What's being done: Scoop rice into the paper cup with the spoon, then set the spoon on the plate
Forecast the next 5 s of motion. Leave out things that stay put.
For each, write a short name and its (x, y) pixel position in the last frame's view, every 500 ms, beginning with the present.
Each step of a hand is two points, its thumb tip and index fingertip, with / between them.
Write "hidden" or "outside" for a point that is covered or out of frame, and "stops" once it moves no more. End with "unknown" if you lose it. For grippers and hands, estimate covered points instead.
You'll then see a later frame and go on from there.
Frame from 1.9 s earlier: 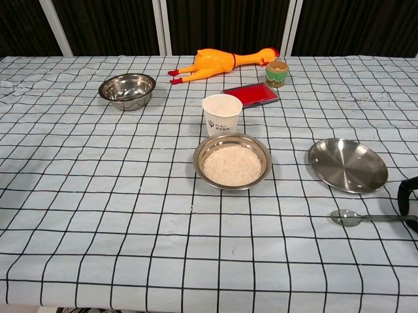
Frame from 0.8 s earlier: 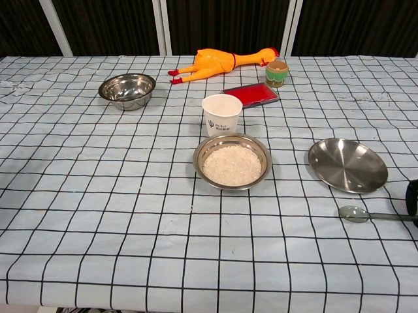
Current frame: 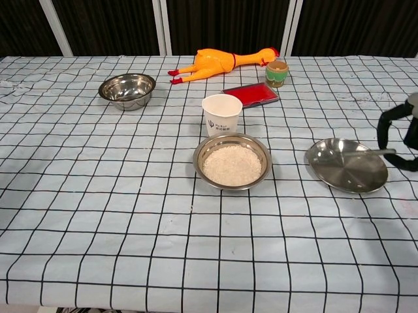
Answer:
translucent gray plastic spoon: (347, 155) (290, 118) (270, 135) (261, 123) (258, 130) (262, 133) (258, 145) (257, 155) (261, 161) stops
right robot hand: (387, 156)/(382, 147) (329, 110)/(324, 101) (304, 120)/(298, 112) (294, 106)/(289, 99) (292, 112)/(286, 104) (294, 115)/(288, 107) (289, 129)/(283, 122) (289, 146)/(283, 138) (295, 154)/(289, 146) (297, 155)/(292, 147) (294, 153)/(290, 144)

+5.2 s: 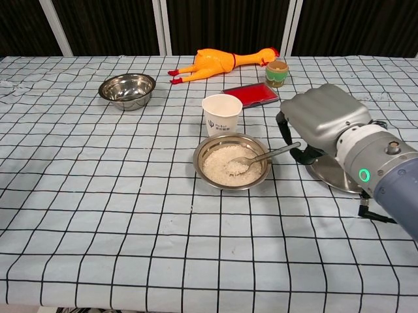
translucent gray plastic spoon: (259, 158) (259, 156) (263, 155) (263, 156) (260, 155) (257, 147) (259, 145) (253, 128) (246, 104) (250, 90) (259, 96)
right robot hand: (293, 152)/(289, 143) (293, 151)/(289, 142) (297, 149)/(293, 140) (297, 151)/(293, 142) (294, 149)/(292, 141) (291, 142)/(289, 134) (294, 141)/(293, 133) (291, 123)/(289, 116) (283, 99)/(282, 93) (284, 85)/(284, 78) (292, 88)/(292, 81)

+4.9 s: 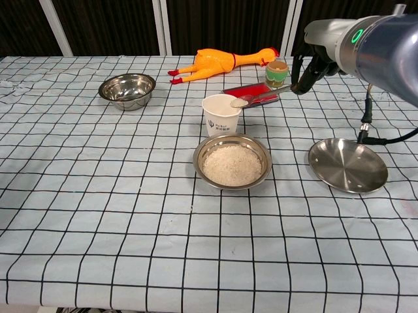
translucent gray plastic spoon: (261, 96) (251, 93) (250, 89) (250, 80) (252, 82) (254, 83) (289, 73) (345, 113) (378, 158) (371, 171) (368, 170)
right robot hand: (295, 89)/(295, 82) (281, 85)/(281, 77) (277, 78)/(274, 69) (276, 65)/(271, 56) (279, 61)/(272, 53) (282, 63)/(276, 54) (325, 60)/(320, 50) (383, 107)/(379, 97) (417, 151)/(413, 137) (417, 147)/(404, 114) outside

